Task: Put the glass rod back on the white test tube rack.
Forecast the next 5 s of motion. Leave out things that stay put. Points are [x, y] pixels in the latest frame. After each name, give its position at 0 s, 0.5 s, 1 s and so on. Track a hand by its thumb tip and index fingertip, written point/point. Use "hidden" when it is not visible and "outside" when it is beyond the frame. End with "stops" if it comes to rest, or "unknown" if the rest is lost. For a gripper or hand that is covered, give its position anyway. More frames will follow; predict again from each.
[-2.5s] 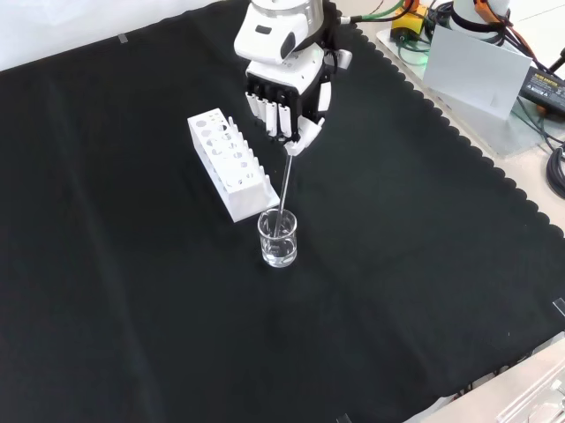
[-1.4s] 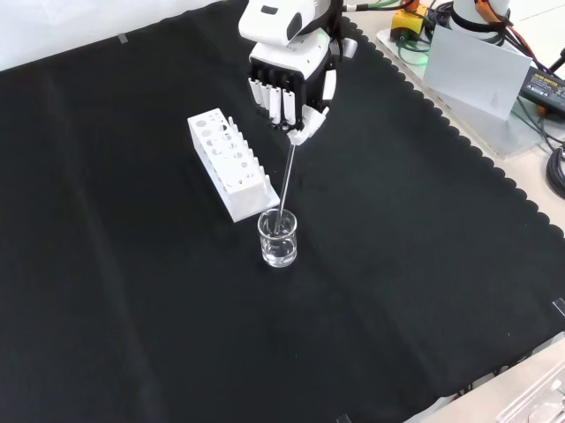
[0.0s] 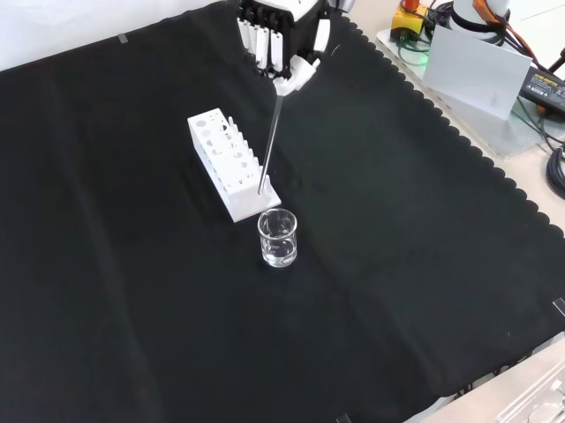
glass rod: [271, 141] [248, 111] [233, 92] [224, 82] [215, 73] [212, 61] [213, 49] [218, 42] [230, 44] [239, 49] [234, 62]
white five-fingered robot hand: [282, 91]/[278, 85] [260, 56]/[255, 51] [244, 36]/[237, 32] [234, 28]/[228, 25] [225, 20]/[218, 19] [222, 12]/[214, 12] [223, 5]/[216, 4] [229, 0]/[221, 0] [242, 0]/[234, 0] [251, 2]/[243, 2] [245, 13]/[237, 13]

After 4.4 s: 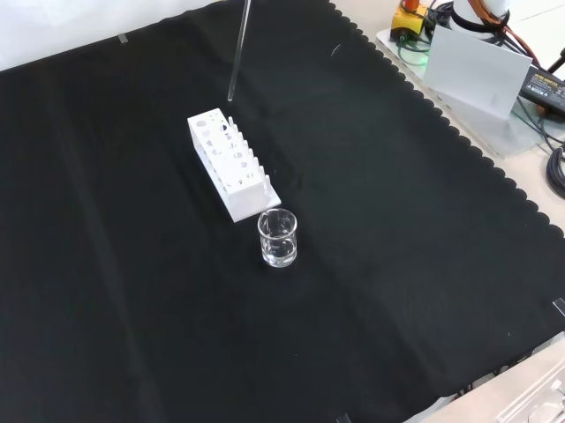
glass rod: [240, 46] [235, 59] [230, 73] [225, 80] [221, 84] [223, 82] [228, 82] [233, 82] [235, 85] [232, 91] [229, 97]
white five-fingered robot hand: [252, 0]/[245, 0] [246, 11]/[239, 11] [240, 22]/[233, 22] [234, 29]/[226, 30] [230, 33]/[222, 34] [231, 31]/[224, 32] [236, 30]/[229, 31] [242, 31]/[235, 32] [244, 34]/[237, 35] [241, 40]/[234, 42] [237, 46]/[230, 48]

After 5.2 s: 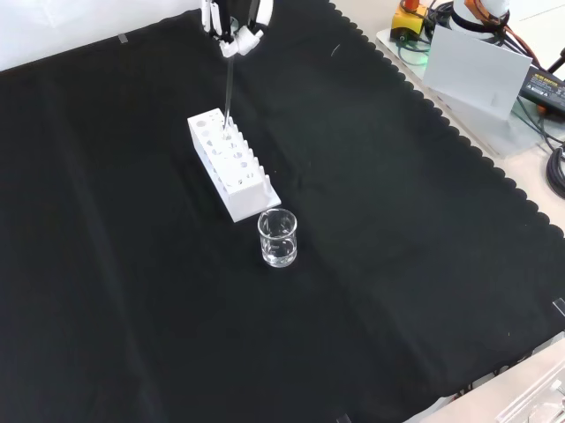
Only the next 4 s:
glass rod: [228, 100] [225, 107] [224, 112] [222, 117] stops
white five-fingered robot hand: [235, 48]/[228, 51] [230, 56]/[222, 59] [227, 65]/[219, 68] [224, 74]/[217, 77] [223, 78]/[215, 82] [223, 79]/[215, 83] [225, 76]/[209, 80] [226, 71]/[203, 77] [228, 67]/[198, 74]

